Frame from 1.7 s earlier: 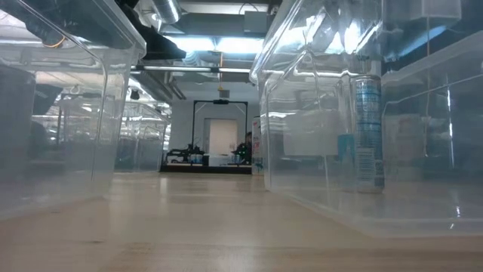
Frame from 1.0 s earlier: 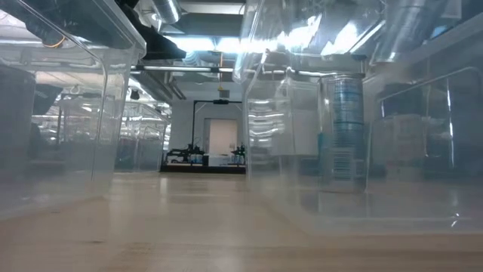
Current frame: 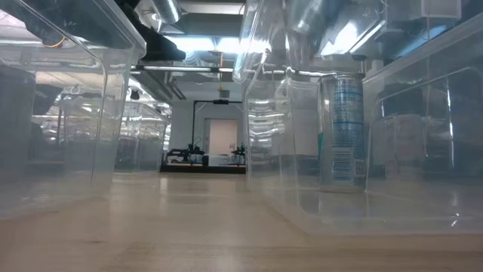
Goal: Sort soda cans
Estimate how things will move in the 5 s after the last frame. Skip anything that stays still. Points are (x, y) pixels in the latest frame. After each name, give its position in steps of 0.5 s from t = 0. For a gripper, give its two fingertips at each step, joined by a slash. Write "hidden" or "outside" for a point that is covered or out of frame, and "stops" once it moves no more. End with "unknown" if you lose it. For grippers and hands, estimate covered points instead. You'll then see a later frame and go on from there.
silver and blue slim can: (315, 4) (349, 53) (367, 94) (365, 115) (366, 123) (365, 127) stops
robot's left gripper: (185, 56)/(177, 49) (185, 57)/(176, 51) (184, 59)/(175, 53) (184, 59)/(175, 54) (184, 59)/(175, 54) (183, 63)/(173, 59) stops
robot's right gripper: outside (380, 30)/(336, 40) (390, 75)/(344, 80) (384, 85)/(337, 86) (391, 101)/(343, 100) (382, 102)/(339, 101) (394, 97)/(338, 99) (393, 22)/(334, 39) outside/(367, 4) outside outside

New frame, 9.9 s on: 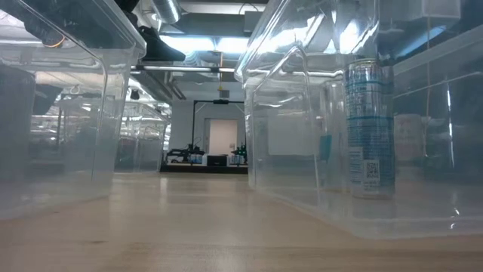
clear plastic bin: (379, 113) (376, 113) (374, 113) (372, 113) stops
silver and blue slim can: (342, 134) (338, 134) (335, 134) (332, 135) (330, 135) stops
silver and blue slim can: (371, 128) (367, 128) (363, 128) (360, 128) (358, 128) stops
silver and blue slim can: hidden hidden hidden hidden hidden (298, 19) (295, 19) (291, 19) (285, 17) (271, 15) (235, 10)
robot's left gripper: (185, 56)/(175, 54) (185, 56)/(175, 53) (185, 55)/(174, 52) (187, 49)/(175, 45) (193, 39)/(182, 32) (242, 29)/(239, 24) (274, 28)/(276, 30) (270, 42)/(273, 48) (271, 42)/(273, 47) (267, 39)/(268, 43) (249, 4)/outside
robot's right gripper: outside outside (478, 31)/(454, 37) (391, 55)/(381, 48) (345, 46)/(336, 35) (304, 37)/(295, 26) (294, 41)/(285, 29) (287, 38)/(277, 25) (282, 35)/(273, 22) (291, 24)/(277, 6) outside

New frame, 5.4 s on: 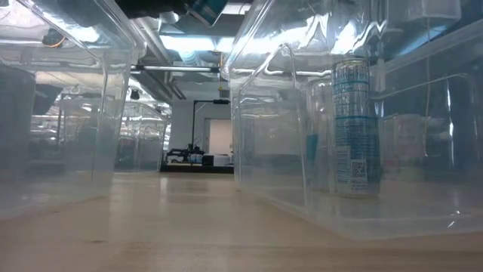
silver and blue slim can: (217, 0) (215, 0) (208, 0) (204, 2) (211, 14) (219, 29) (218, 30) (222, 28) (229, 24) (236, 19) (257, 6)
robot's left gripper: outside outside outside outside (234, 17)/(220, 3) (235, 34)/(222, 22) (234, 33)/(220, 20) (233, 29)/(218, 16) (233, 30)/(219, 16) (229, 29)/(212, 10) (202, 52)/(178, 34)
robot's right gripper: outside outside outside outside outside (244, 24)/(224, 3) (251, 34)/(230, 11) (248, 34)/(225, 9) (246, 34)/(226, 12) (259, 27)/(239, 9) outside

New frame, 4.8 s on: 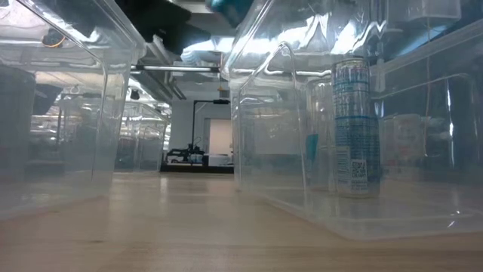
silver and blue slim can: (243, 0) (278, 15) (290, 76) (282, 99) (276, 119) (275, 129) stops
robot's left gripper: (209, 36)/(189, 18) (210, 59)/(184, 41) (229, 73)/(206, 57) (233, 69)/(212, 54) (233, 70)/(211, 54) (233, 70)/(211, 54) (221, 61)/(208, 47) (175, 38)/(168, 26) (122, 59)/(118, 49) (111, 40)/(108, 21) outside
robot's right gripper: outside outside (309, 66)/(278, 66) (293, 92)/(263, 90) (294, 106)/(258, 101) (293, 79)/(257, 75) (336, 51)/(291, 45) (342, 17)/outside (352, 38)/(334, 12) (350, 45)/(336, 16) (352, 50)/(337, 21)

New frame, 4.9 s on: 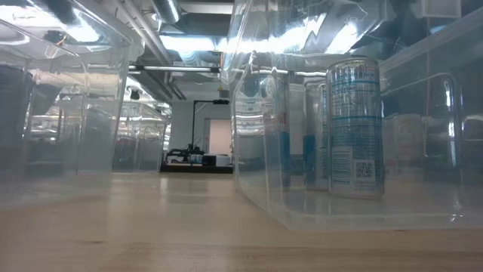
robot's left gripper: (61, 16)/outside outside outside stops
robot's right gripper: (351, 48)/(337, 19) (352, 55)/(335, 28) (351, 57)/(333, 30) (350, 57)/(331, 31) (349, 57)/(331, 31) (348, 65)/(328, 38) stops

